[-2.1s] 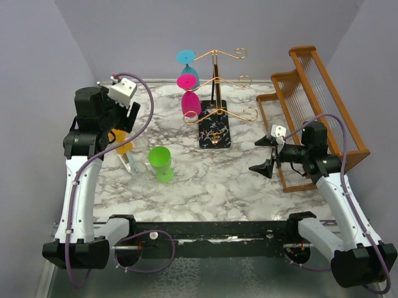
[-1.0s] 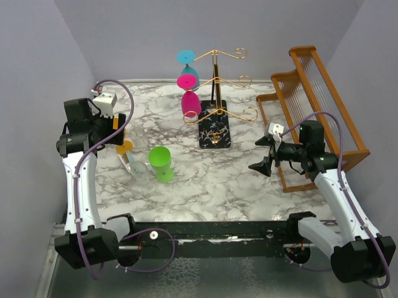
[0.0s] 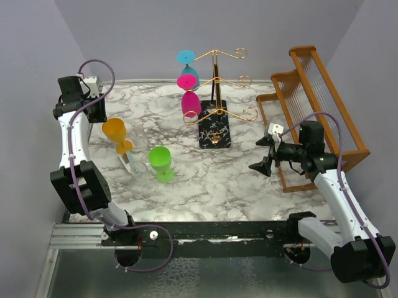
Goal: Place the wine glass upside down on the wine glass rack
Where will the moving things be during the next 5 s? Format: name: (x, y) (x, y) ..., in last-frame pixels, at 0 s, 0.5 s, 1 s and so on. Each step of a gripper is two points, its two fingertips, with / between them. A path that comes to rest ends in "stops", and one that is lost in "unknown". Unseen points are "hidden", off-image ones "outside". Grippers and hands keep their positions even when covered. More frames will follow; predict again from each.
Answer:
orange wine glass: (117, 135) (117, 135) (117, 135) (118, 106) (131, 71) (162, 49) (199, 43) (219, 48) (225, 53) (226, 56) (240, 48)
robot's left gripper: (97, 118)/(106, 118) (100, 124)/(109, 124) (104, 126)/(107, 126) (108, 101)/(108, 101) (110, 62)/(111, 62) (143, 45)/(143, 45) (182, 32)/(182, 32) (200, 38)/(201, 38) (207, 41)/(208, 42) (210, 43)/(210, 43) (198, 44)/(209, 55)
robot's right gripper: (249, 165)/(256, 143) (250, 165)/(256, 143) (250, 165)/(257, 144) (251, 160)/(259, 139) (257, 131)/(267, 107) (255, 98)/(267, 75) (247, 69)/(259, 54) (250, 54)/(263, 47) (249, 58)/(257, 57) (249, 61)/(250, 61) (259, 54)/(260, 54)

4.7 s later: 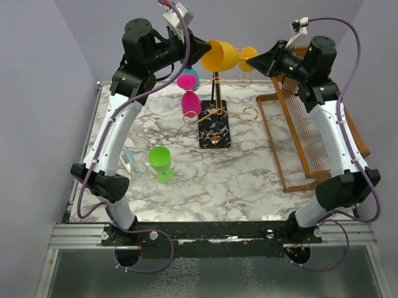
orange wine glass: (227, 57) (249, 41) (266, 25) (279, 14) (273, 23) (259, 36) (248, 44) (237, 52) (231, 57) (231, 59) (231, 63)
robot's left gripper: (209, 43)/(211, 45) (184, 45)/(202, 60) (167, 62)/(189, 78) (164, 63)/(186, 80) (161, 63)/(183, 80) (161, 63)/(183, 80) (160, 63)/(182, 80) (160, 65)/(181, 82) (157, 66)/(179, 83) (156, 67)/(178, 84) (154, 68)/(176, 85)
robot's right gripper: (249, 60)/(250, 60) (272, 43)/(273, 43) (295, 21)/(297, 21) (306, 10)/(307, 9) (292, 16)/(293, 15) (275, 22)/(276, 21) (262, 29)/(263, 28) (243, 38)/(244, 37) (237, 43)/(238, 41) stops

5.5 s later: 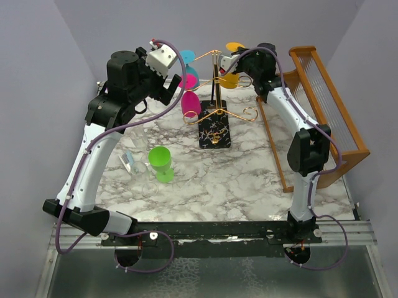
orange wine glass: (231, 68) (234, 67) (237, 70) (241, 62) (239, 62) (239, 64) (238, 66) (232, 69) (233, 68) stops
robot's left gripper: (154, 69)/(176, 86) (154, 69)/(175, 86) (153, 70)/(175, 87) (152, 70)/(174, 87) (152, 70)/(174, 87) (152, 70)/(174, 87) (152, 70)/(173, 87) (152, 70)/(174, 87) (151, 72)/(173, 89) (150, 74)/(172, 91) (149, 79)/(171, 95)
robot's right gripper: (236, 51)/(237, 48) (239, 50)/(239, 48) (242, 52)/(243, 50) (248, 44)/(249, 42) (245, 44)/(246, 41) (243, 46)/(244, 42) (238, 49)/(240, 44) (235, 52)/(238, 45) (231, 54)/(234, 46) (225, 58)/(229, 46) (220, 56)/(227, 42)

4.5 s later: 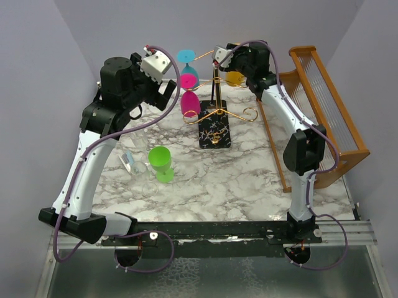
green wine glass: (161, 163) (161, 163) (161, 163) (161, 163) (161, 163) (161, 163) (162, 167) (176, 167) (203, 140) (214, 96) (219, 82)
robot's left gripper: (150, 74)/(172, 91) (149, 79)/(171, 95) (133, 87)/(156, 101) (142, 114)/(157, 132) (158, 135)/(161, 152) (162, 143)/(161, 155) (166, 152)/(165, 155) (178, 153)/(178, 153) (197, 124)/(197, 125) (199, 82)/(200, 82) (201, 71)/(202, 71)
robot's right gripper: (225, 57)/(229, 46) (220, 56)/(226, 42) (230, 56)/(243, 35) (241, 98)/(253, 75) (244, 119)/(253, 97) (249, 120)/(258, 98) (249, 121)/(258, 100) (251, 121)/(261, 99) (247, 107)/(256, 90) (245, 95)/(253, 87) (247, 89)/(252, 88)

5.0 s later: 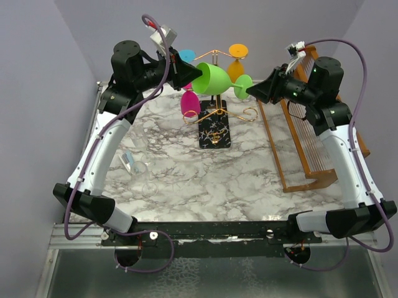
green wine glass: (220, 81) (221, 78) (223, 79) (240, 68) (263, 47) (276, 48) (275, 63) (270, 72) (258, 75) (249, 80) (242, 86)
robot's left gripper: (201, 71)/(202, 71) (202, 68)/(203, 69) (203, 68)/(204, 70) (184, 75)/(199, 88) (171, 81)/(190, 98) stops
robot's right gripper: (247, 89)/(251, 88) (246, 88)/(249, 88) (248, 86)/(248, 86) (264, 78)/(265, 78) (294, 48)/(296, 47) (310, 42)/(312, 41) (304, 53)/(306, 52) (289, 58)/(290, 57) (272, 59)/(273, 58) (258, 65)/(258, 64) (249, 69)/(249, 68)

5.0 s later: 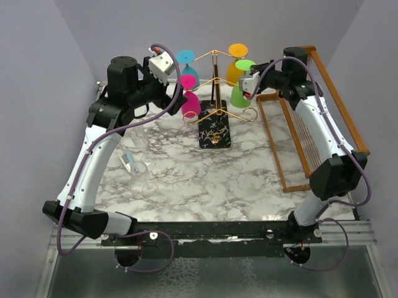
green wine glass: (242, 86) (234, 92) (234, 96) (241, 98) (245, 98) (245, 97) (246, 97) (240, 97) (236, 96) stops
robot's left gripper: (168, 81)/(187, 98) (168, 81)/(187, 98) (168, 82)/(187, 99) (168, 84)/(187, 101) (169, 85)/(187, 102) (169, 85)/(188, 102) (169, 85)/(188, 103) (169, 86)/(188, 104) (169, 87)/(187, 105) (165, 86)/(183, 105) (146, 94)/(166, 112)
robot's right gripper: (250, 69)/(250, 68) (241, 73)/(241, 72) (240, 78)/(240, 76) (246, 84)/(246, 83) (250, 83)/(250, 81) (251, 78)/(251, 76) (248, 79)/(248, 75) (245, 81)/(245, 74) (242, 85)/(242, 77) (237, 91)/(237, 81) (233, 96)/(235, 77)

